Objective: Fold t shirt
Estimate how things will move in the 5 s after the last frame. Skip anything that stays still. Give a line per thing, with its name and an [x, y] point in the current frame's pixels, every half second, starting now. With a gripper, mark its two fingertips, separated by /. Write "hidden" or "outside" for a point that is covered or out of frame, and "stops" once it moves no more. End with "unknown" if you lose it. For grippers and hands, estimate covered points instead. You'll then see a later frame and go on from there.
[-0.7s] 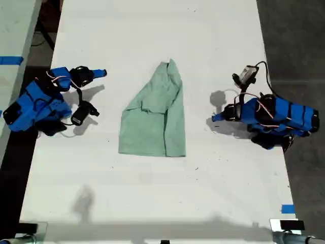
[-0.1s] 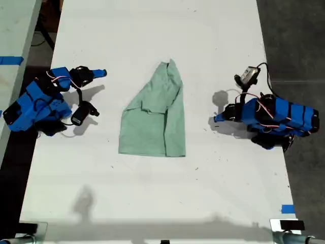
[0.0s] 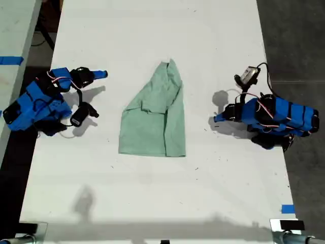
left gripper: [107, 74]/[106, 76] [124, 107]/[122, 108] [128, 120]/[123, 119] [128, 127]/[120, 125] [129, 128]/[125, 127] [143, 124]/[140, 125] [166, 127]/[163, 128] [176, 130]/[168, 131] [166, 110]/[159, 111] [138, 85]/[135, 88] [111, 70]/[110, 73]

